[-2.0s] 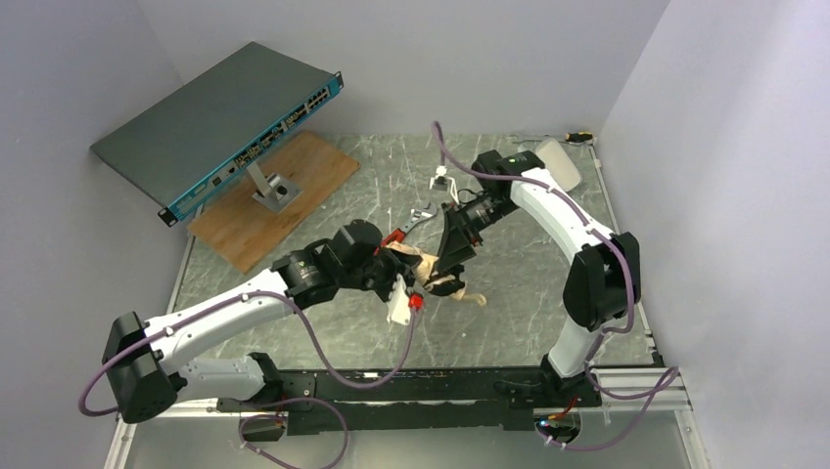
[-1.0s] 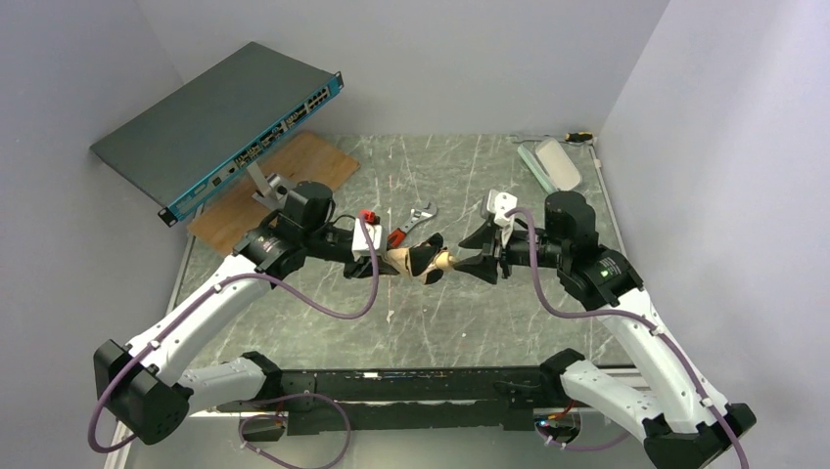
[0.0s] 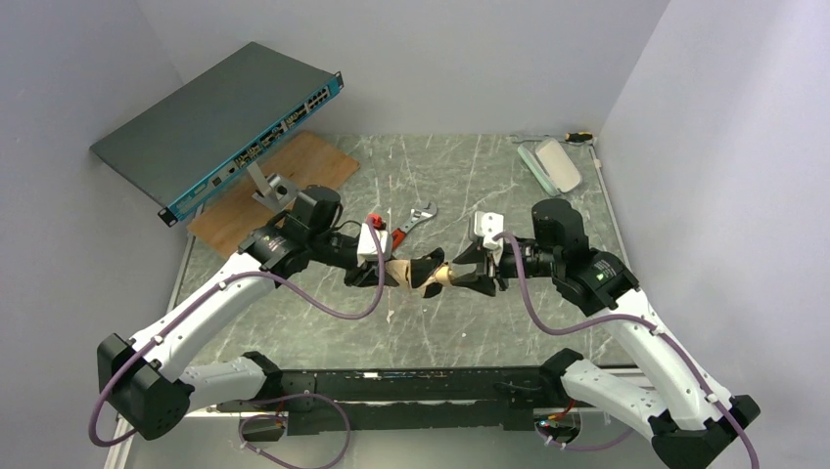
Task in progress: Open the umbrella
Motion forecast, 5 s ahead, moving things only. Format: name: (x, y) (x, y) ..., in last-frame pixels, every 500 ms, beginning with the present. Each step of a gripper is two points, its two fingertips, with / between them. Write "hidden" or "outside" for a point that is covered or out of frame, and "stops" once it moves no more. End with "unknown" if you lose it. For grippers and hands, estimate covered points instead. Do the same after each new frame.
beige and black folding umbrella: (407, 273) (408, 272) (410, 269) (416, 265) (418, 267) (415, 277) (403, 269) (390, 258) (399, 250) (412, 242) (411, 239)
robot's left gripper: (399, 269)/(398, 281) (401, 267)/(399, 279) (402, 266)/(400, 278) (407, 262)/(405, 275) (410, 266)/(408, 279) (429, 258)/(426, 288) (385, 279)/(385, 282) (348, 262)/(348, 268) (350, 261)/(351, 267) (371, 247)/(371, 254) (369, 226)/(369, 232)
robot's right gripper: (451, 283)/(452, 263) (454, 302)/(455, 272) (451, 284)/(456, 259) (449, 277)/(452, 263) (445, 276)/(446, 267) (441, 282)/(443, 271) (467, 276)/(470, 265) (492, 251)/(495, 239) (489, 226)/(507, 189) (455, 235)/(466, 191) (471, 276)/(481, 241)

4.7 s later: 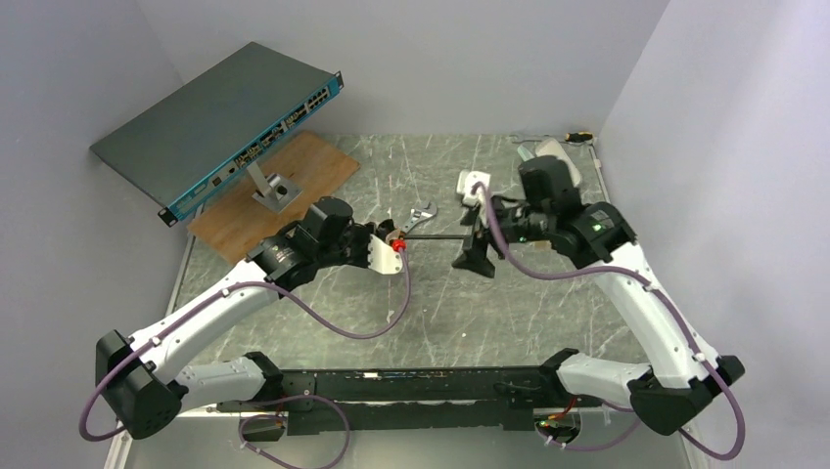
beige and black folding umbrella: (418, 238) (405, 239) (399, 244) (399, 252) (399, 258) (401, 262) (402, 263) (404, 265) (406, 267) (433, 265) (446, 263)
robot's left gripper: (373, 233)/(373, 240) (366, 230)/(365, 236) (364, 235)/(363, 242) (360, 245)/(359, 251) (359, 247)/(357, 253) (363, 252)/(362, 258) (360, 251)/(359, 258) (363, 253)/(362, 260) (364, 260)/(363, 267) (396, 247)/(395, 254) (417, 242)/(415, 247)
robot's right gripper: (453, 264)/(461, 225) (478, 269)/(488, 235) (504, 288)/(514, 253) (503, 279)/(515, 241) (515, 312)/(520, 273) (511, 304)/(517, 266) (516, 298)/(518, 281) (513, 295)/(514, 285) (518, 298)/(520, 288) (473, 301)/(479, 264) (439, 276)/(451, 250)

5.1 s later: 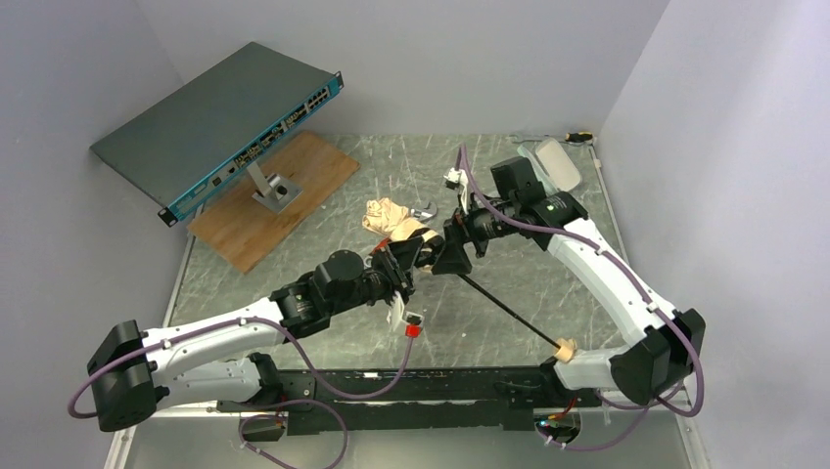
beige and black folding umbrella: (447, 263) (451, 254) (454, 246) (459, 254) (474, 241) (475, 243) (458, 224) (469, 248) (473, 255) stops
robot's left gripper: (421, 242)/(419, 246) (421, 228)/(415, 245) (362, 201)/(373, 246) (389, 197)/(393, 252) (405, 208)/(412, 244) (413, 265)/(415, 272) (392, 235)/(395, 248) (404, 239)/(403, 251) (406, 239)/(404, 249) (408, 238)/(406, 248) (407, 238)/(407, 268)
robot's right gripper: (432, 270)/(443, 246) (436, 257)/(436, 256) (444, 249)/(444, 248) (457, 245)/(458, 242) (469, 230)/(469, 228) (465, 233)/(465, 230) (454, 265)/(457, 213) (429, 273)/(431, 228) (436, 283)/(443, 245) (439, 272)/(442, 249) (446, 262)/(448, 253)

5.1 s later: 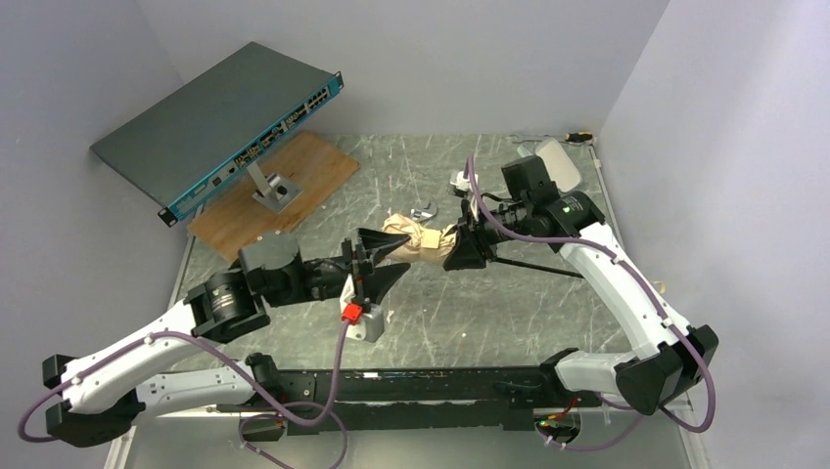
beige and black folding umbrella: (477, 255) (475, 259) (475, 264) (471, 262) (466, 260) (473, 252) (487, 245) (482, 268) (482, 271) (449, 229) (436, 159)
robot's left gripper: (411, 239)/(412, 264) (430, 256)/(427, 274) (428, 258)/(427, 263) (429, 258)/(429, 258) (415, 214)/(415, 214) (389, 210)/(389, 210) (377, 152)/(380, 156) (409, 215)/(409, 266) (422, 250)/(415, 274) (405, 246)/(407, 252) (413, 181)/(417, 188)
robot's right gripper: (444, 264)/(446, 255) (442, 272)/(443, 262) (442, 278)/(442, 267) (445, 276)/(445, 264) (442, 281)/(440, 268) (455, 251)/(458, 237) (467, 258)/(470, 248) (456, 274)/(458, 264) (442, 280)/(444, 270) (445, 157)/(475, 124) (471, 150)/(508, 132)

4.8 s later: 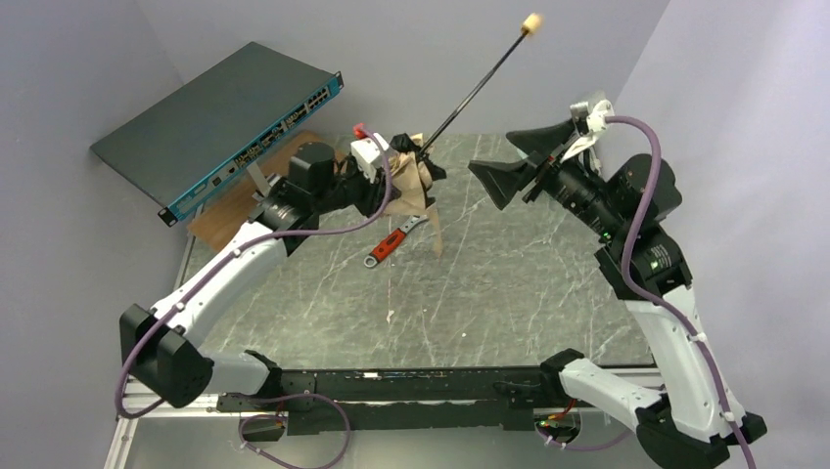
beige and black folding umbrella: (423, 155) (453, 164) (463, 175) (466, 187) (494, 202) (491, 214) (462, 229) (475, 228) (507, 213) (500, 224) (457, 256)
robot's left gripper: (395, 187)/(400, 193) (426, 190)/(429, 198) (422, 198)/(429, 221) (361, 182)/(379, 223) (324, 159)/(351, 194) (330, 188)/(351, 228) (346, 189)/(362, 233) (377, 211)/(385, 259) (353, 186)/(372, 228) (373, 190)/(385, 229) (435, 222)/(437, 237)
robot's right gripper: (469, 158)/(504, 132) (458, 126)/(488, 114) (458, 116)/(459, 115) (492, 120)/(494, 119) (507, 145)/(510, 144) (524, 129)/(526, 129) (497, 136)/(500, 136) (451, 165)/(453, 163) (477, 158)/(479, 157) (452, 175)/(453, 173) (446, 187)/(448, 186)

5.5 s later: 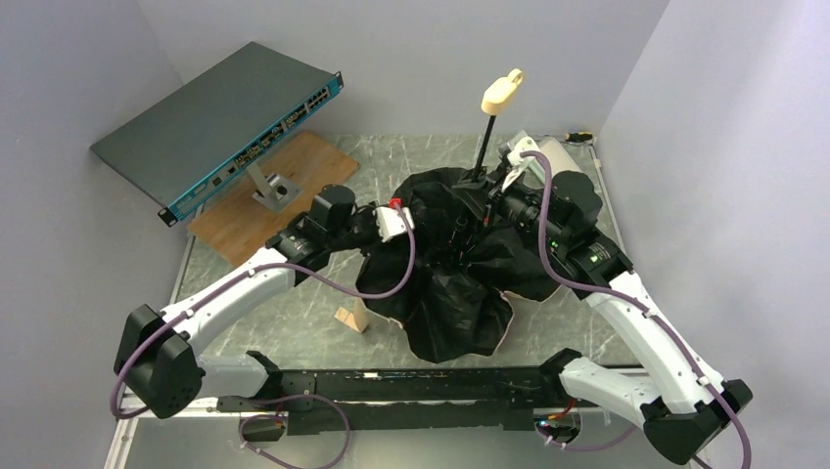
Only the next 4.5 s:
beige and black folding umbrella: (456, 255) (462, 253) (454, 262) (457, 258) (452, 255) (447, 257) (448, 272) (456, 279) (455, 285) (454, 288)
robot's left gripper: (394, 226)/(396, 232) (397, 211)/(402, 229) (434, 207)/(436, 220) (391, 202)/(396, 216) (418, 190)/(421, 210) (452, 240)/(450, 251) (467, 280)/(464, 289) (458, 295)/(447, 325) (430, 209)/(437, 247) (437, 232)/(439, 253)
robot's right gripper: (454, 186)/(456, 184) (458, 185)/(460, 183) (454, 189)/(456, 187) (461, 190)/(463, 189) (458, 189)/(460, 187) (455, 186)/(458, 185) (455, 179)/(457, 177) (462, 183)/(464, 181) (440, 224)/(462, 198) (484, 252)/(495, 232)

